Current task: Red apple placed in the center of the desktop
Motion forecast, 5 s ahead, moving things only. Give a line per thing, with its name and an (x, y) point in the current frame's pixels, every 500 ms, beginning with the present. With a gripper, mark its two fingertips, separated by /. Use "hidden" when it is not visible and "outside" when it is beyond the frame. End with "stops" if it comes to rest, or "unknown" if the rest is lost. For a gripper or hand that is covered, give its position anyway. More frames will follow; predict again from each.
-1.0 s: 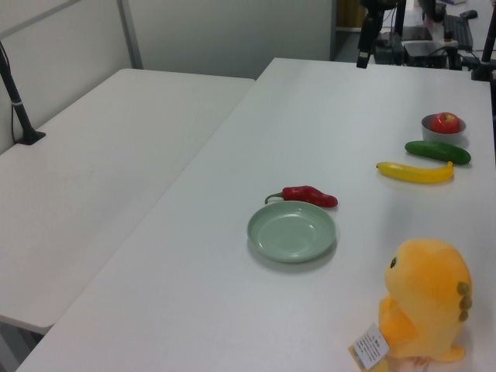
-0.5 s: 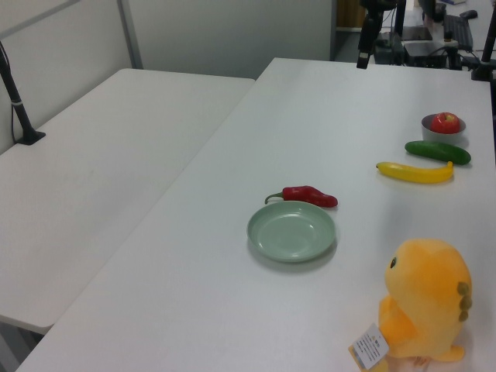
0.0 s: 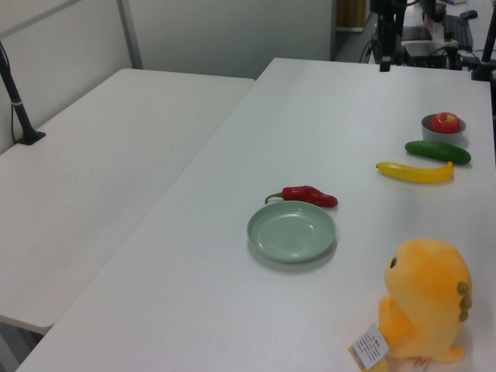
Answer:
red apple: (445, 126) (445, 126) (445, 126) (445, 126) (445, 126) (445, 126) (446, 126) (448, 121) (447, 103) (424, 82) (396, 86)
gripper: (381, 57)/(383, 71) (407, 62)/(422, 74) (432, 83)/(452, 90) (435, 105)/(456, 114) (435, 116)/(456, 128) (436, 120)/(456, 131) (438, 121)/(455, 130) (439, 119)/(456, 129) (442, 95)/(456, 105) (422, 71)/(435, 79) (396, 75)/(402, 82)

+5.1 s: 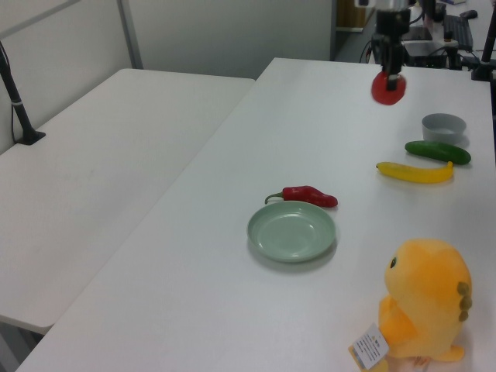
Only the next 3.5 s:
red apple: (388, 88) (345, 123) (329, 149) (321, 159) stops
gripper: (385, 83)/(389, 90) (345, 116)/(344, 125) (328, 145)/(326, 156) (322, 151)/(320, 162) (322, 145)/(319, 159) (324, 108)/(319, 120) (366, 55)/(359, 64) (387, 58)/(373, 73)

